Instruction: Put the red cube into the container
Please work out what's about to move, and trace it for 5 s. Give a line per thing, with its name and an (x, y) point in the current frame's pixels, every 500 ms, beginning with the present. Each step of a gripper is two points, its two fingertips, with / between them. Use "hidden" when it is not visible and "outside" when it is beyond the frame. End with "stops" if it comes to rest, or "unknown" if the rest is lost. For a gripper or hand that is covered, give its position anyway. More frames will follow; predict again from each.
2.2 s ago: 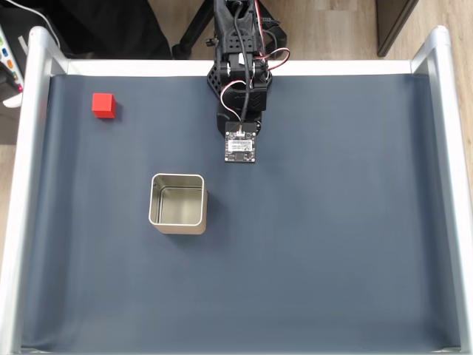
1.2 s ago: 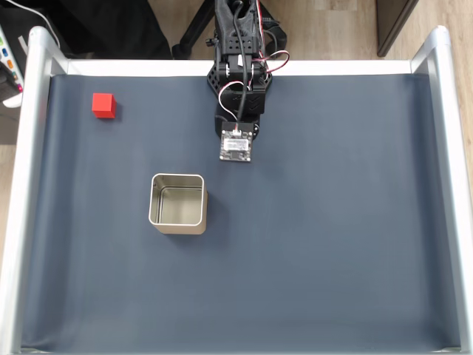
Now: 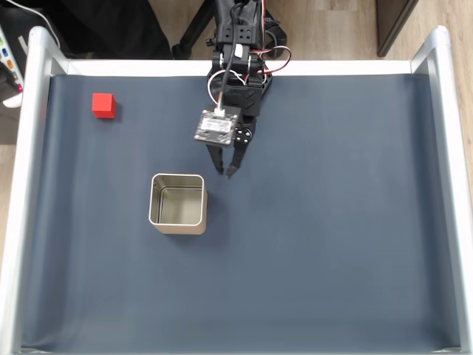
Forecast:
red cube: (103, 106) (103, 106) (103, 106) (103, 106) (103, 106) (103, 106) (104, 103) (103, 109) (113, 140) (157, 176) (176, 191)
gripper: (224, 180)/(224, 180) (173, 141)/(173, 141) (128, 105)/(128, 105) (108, 106)/(111, 115) (103, 97)/(106, 121) (103, 101)/(107, 125) (97, 98)/(99, 115) (93, 101)/(95, 113) (101, 136)/(108, 148) (154, 180)/(167, 187) (172, 198)/(187, 202)

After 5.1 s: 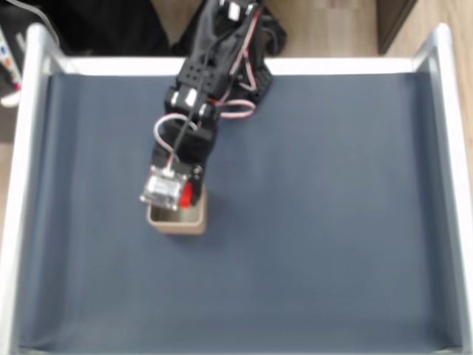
red cube: (180, 194) (176, 197) (172, 198) (172, 196) (176, 196) (188, 207) stops
gripper: (173, 199)/(187, 203) (169, 203)/(183, 208) (164, 203)/(178, 207) (164, 201)/(179, 207) (165, 199)/(182, 205) (164, 200)/(184, 207) (168, 206)/(169, 206) (212, 202)/(212, 202) (225, 179)/(225, 179) (232, 169)/(232, 169) (235, 161)/(235, 161)

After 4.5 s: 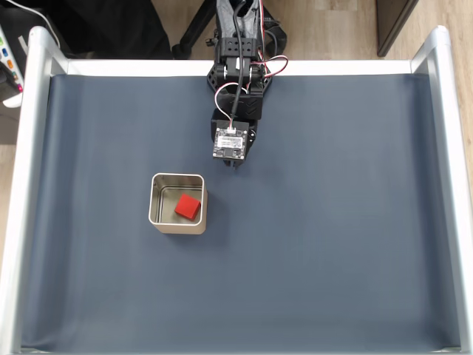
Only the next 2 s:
gripper: (232, 169)/(232, 169) (235, 161)/(235, 161) (233, 150)/(233, 150) stops

